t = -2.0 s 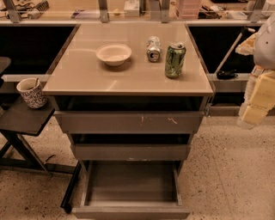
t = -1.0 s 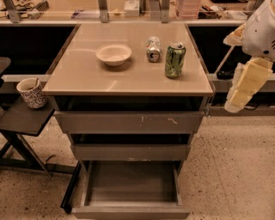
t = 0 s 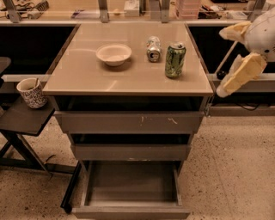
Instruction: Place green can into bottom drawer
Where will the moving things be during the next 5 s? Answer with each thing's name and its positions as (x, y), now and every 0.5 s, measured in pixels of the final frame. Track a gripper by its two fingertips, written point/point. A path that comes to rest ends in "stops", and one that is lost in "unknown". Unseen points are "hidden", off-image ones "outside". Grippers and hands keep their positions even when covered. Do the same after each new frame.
green can: (175, 60) (175, 60) (175, 60) (175, 60) (175, 60) (175, 60) (175, 60) (171, 60) (159, 61) (138, 71) (136, 74)
robot gripper: (220, 93)/(221, 33) (212, 77)/(216, 21) (205, 61)/(212, 9) (180, 63)/(192, 18) (156, 65)/(171, 27) (160, 65)/(175, 28) (172, 66)/(187, 33) (169, 70)/(183, 37) (158, 80)/(168, 48) (156, 76)/(164, 52) (156, 71)/(160, 58)

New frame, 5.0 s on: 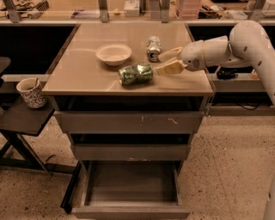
green can: (136, 74) (134, 72) (133, 68) (134, 71) (133, 69) (133, 69) (133, 69) (134, 72) (133, 71) (132, 70) (133, 67)
robot gripper: (156, 71)/(160, 58) (157, 78)/(167, 50) (158, 81)/(169, 47) (151, 77)/(160, 41) (143, 74)/(147, 36) (138, 78)/(142, 41) (132, 81)/(138, 47) (128, 78)/(132, 53) (127, 72)/(130, 59) (128, 70)/(130, 58) (128, 67)/(132, 52)

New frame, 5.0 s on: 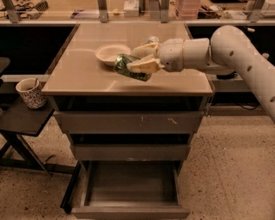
green can: (133, 67) (128, 84) (117, 115) (109, 132) (104, 144) (104, 153) (104, 162) (105, 173) (113, 177) (115, 179) (115, 181)
robot gripper: (128, 67)/(132, 52) (126, 85)/(131, 69) (117, 116)/(122, 101) (107, 133)/(112, 117) (100, 145)/(107, 129) (99, 154)/(106, 139) (98, 163)/(106, 148) (99, 174)/(106, 160) (106, 177)/(112, 165) (108, 180)/(114, 167) (108, 183)/(113, 171)

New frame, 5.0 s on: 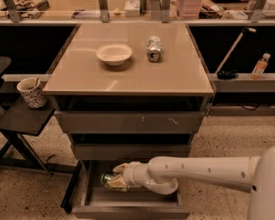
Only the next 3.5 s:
green can: (115, 181) (119, 183) (123, 185) (123, 189) (128, 192) (132, 194) (134, 195) (135, 194)
robot gripper: (108, 183)/(113, 171) (111, 184)/(117, 173) (114, 185)/(120, 174) (115, 188)/(121, 178) (120, 190)/(126, 180) (124, 191)/(130, 182) (126, 192)/(131, 183) (128, 191)/(134, 180)

